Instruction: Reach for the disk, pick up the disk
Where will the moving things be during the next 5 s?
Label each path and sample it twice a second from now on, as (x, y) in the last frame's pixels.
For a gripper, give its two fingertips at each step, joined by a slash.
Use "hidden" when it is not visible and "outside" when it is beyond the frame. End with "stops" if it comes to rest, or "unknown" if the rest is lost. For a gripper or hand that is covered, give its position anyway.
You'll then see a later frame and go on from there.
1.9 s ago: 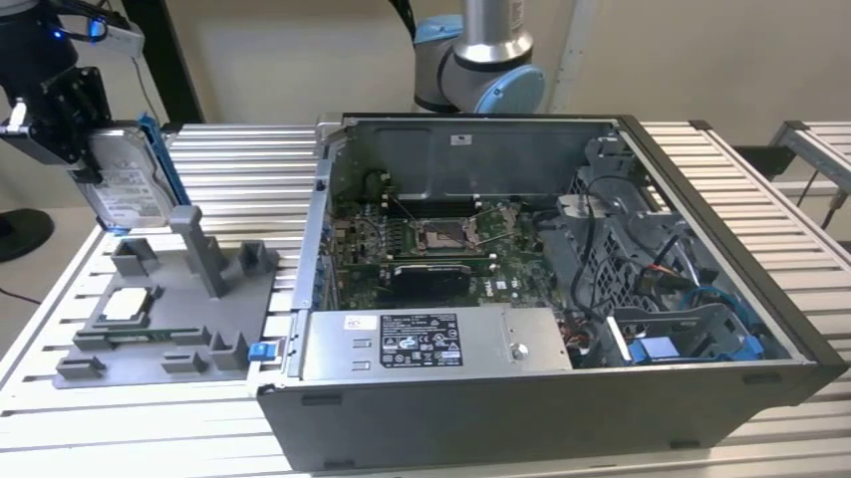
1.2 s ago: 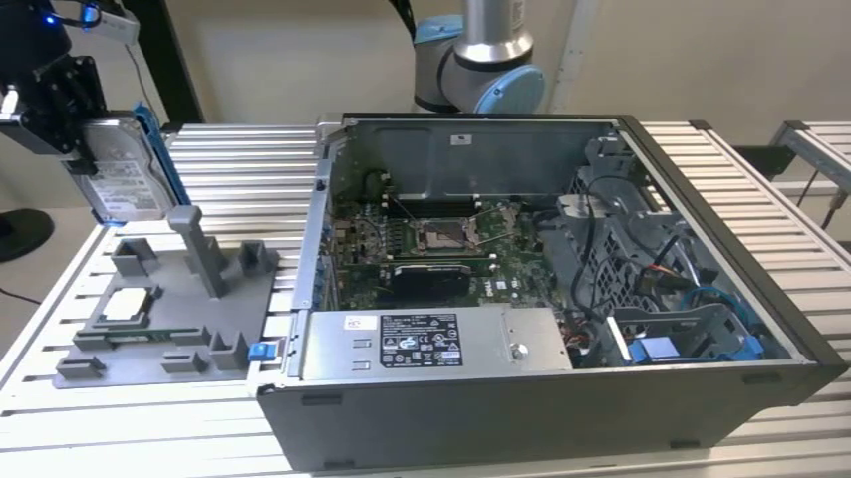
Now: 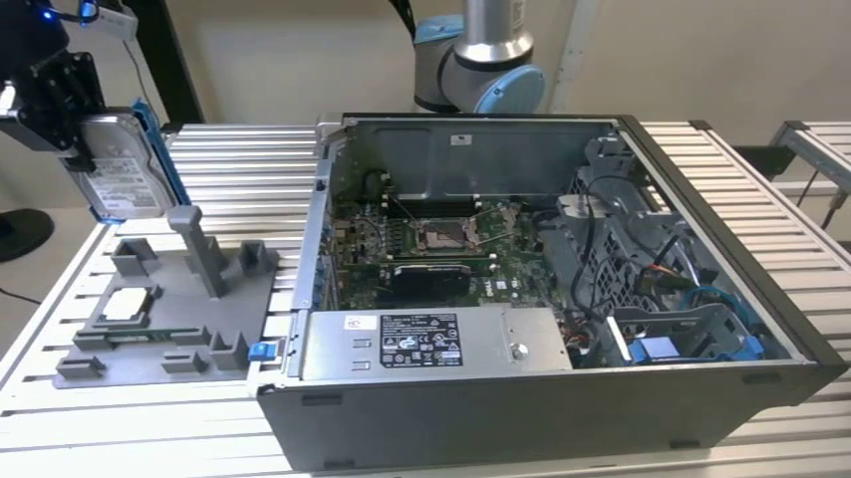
hard disk in blue caddy: (124, 165) (121, 160) (119, 155) (117, 149) (114, 145) (112, 141) (110, 136) (108, 131) (103, 124) (99, 117) (95, 108)
black robot gripper: (80, 167)/(89, 158) (76, 163)/(86, 154) (73, 158)/(83, 149) (70, 152)/(80, 143) (68, 147)/(77, 138) (65, 144)/(74, 134) (62, 140)/(72, 130) (60, 135)/(69, 126) (55, 128)/(64, 118) (50, 120)/(60, 110) (45, 111)/(55, 102)

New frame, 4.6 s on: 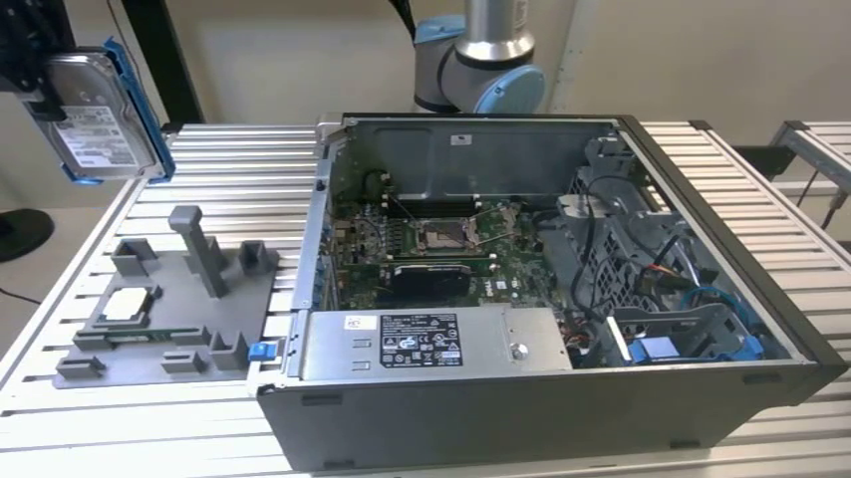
hard disk in blue caddy: (98, 116) (94, 107) (90, 98) (85, 89) (80, 81) (76, 73) (70, 64) (66, 54) (63, 50) stops
black robot gripper: (49, 118)/(59, 109) (44, 109)/(54, 100) (38, 99)/(49, 91) (33, 90)/(44, 82) (27, 82)/(38, 74) (22, 73)/(33, 65) (16, 64)/(28, 56) (10, 55)/(22, 47) (7, 48)/(19, 40) stops

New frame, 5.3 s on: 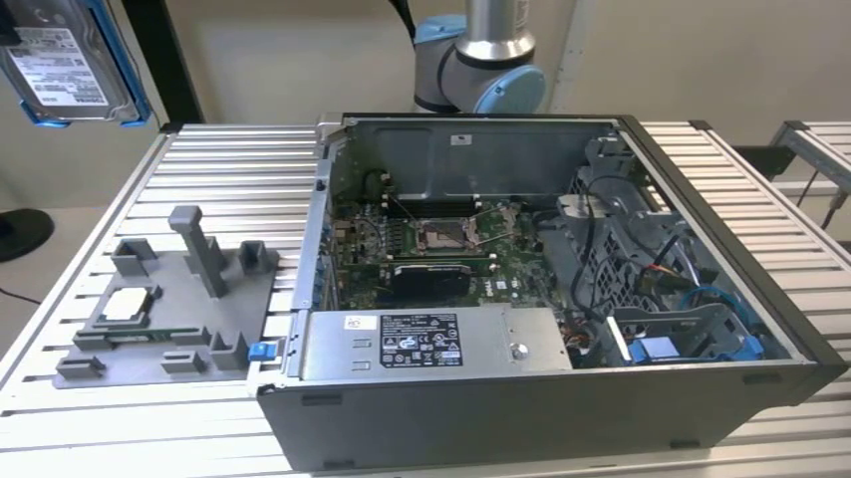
hard disk in blue caddy: (60, 45) (66, 45) (75, 45) (87, 45) (105, 45) (117, 45) (126, 45) (135, 45) (144, 45) stops
black robot gripper: (4, 42)/(16, 35) (10, 42)/(22, 35) (19, 42)/(31, 35) (33, 42)/(45, 35) (53, 42)/(64, 35) (67, 42)/(77, 35) (77, 42)/(87, 35) (86, 42)/(96, 35) (96, 42)/(105, 35) stops

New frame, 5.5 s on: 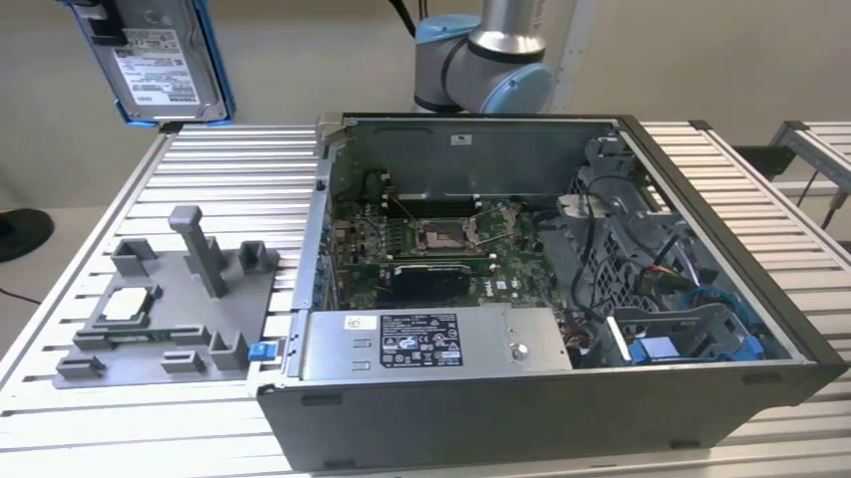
hard disk in blue caddy: (158, 45) (171, 45) (184, 45) (197, 45) (211, 45) (226, 45) (241, 45) (256, 45) (270, 45) (286, 45) (302, 45)
black robot gripper: (110, 42)/(120, 35) (125, 42)/(134, 35) (139, 42)/(147, 35) (154, 42)/(161, 35) (169, 42)/(175, 35) (185, 42)/(191, 35) (201, 42)/(207, 35) (219, 42)/(224, 35) (236, 42)/(241, 35) (253, 42)/(257, 35) (269, 42)/(273, 35)

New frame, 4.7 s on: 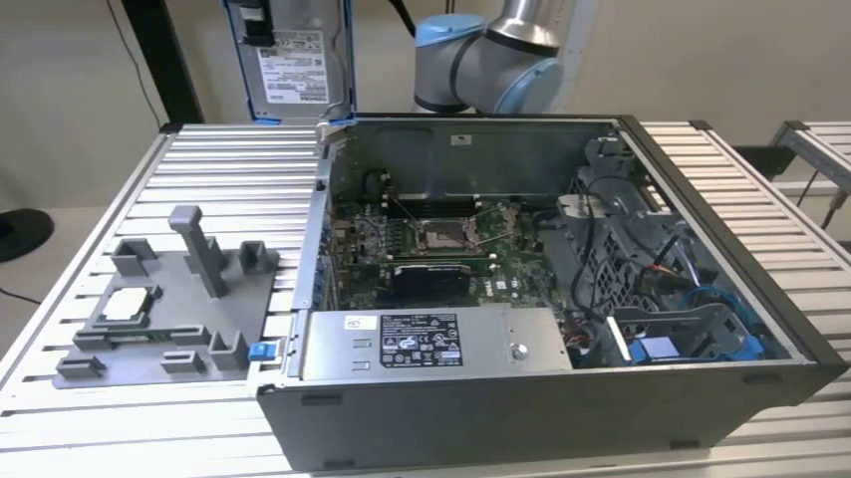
hard disk in blue caddy: (293, 45) (308, 45) (323, 45) (338, 45) (351, 45) (368, 45) (382, 45) (394, 45) (402, 45) (411, 45) (415, 45)
black robot gripper: (259, 42)/(263, 35) (275, 42)/(279, 35) (292, 42)/(295, 35) (307, 42)/(310, 35) (320, 42)/(323, 35) (338, 42)/(341, 35) (353, 42)/(355, 35) (364, 42)/(366, 35) (373, 42)/(375, 35) (382, 42)/(383, 35) (386, 42)/(387, 35)

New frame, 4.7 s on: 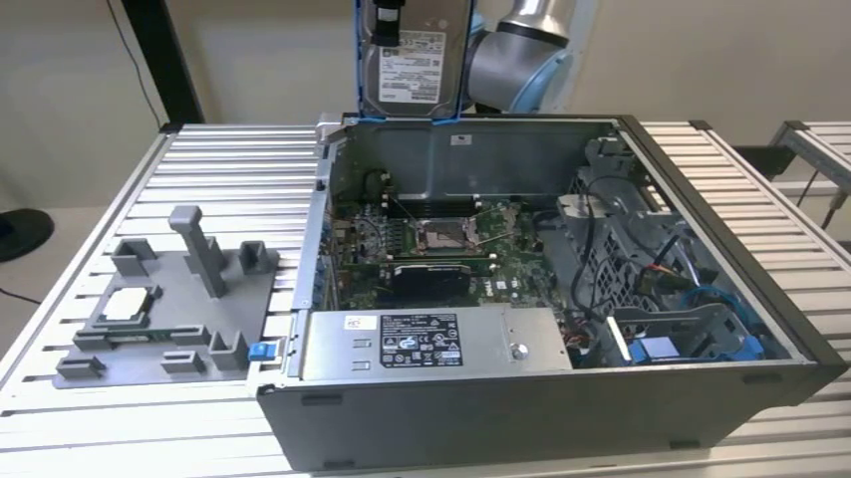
hard disk in blue caddy: (415, 45) (416, 45) (417, 45) (418, 45) (418, 45) (423, 45) (436, 45) (453, 45) (470, 45) (489, 45) (507, 45)
black robot gripper: (386, 42)/(387, 35) (386, 42)/(388, 35) (387, 42)/(389, 35) (388, 42)/(390, 35) (389, 42)/(391, 35) (394, 42)/(395, 35) (407, 42)/(407, 35) (425, 42)/(425, 35) (444, 43)/(444, 35) (463, 43)/(462, 35) (481, 43)/(480, 35)

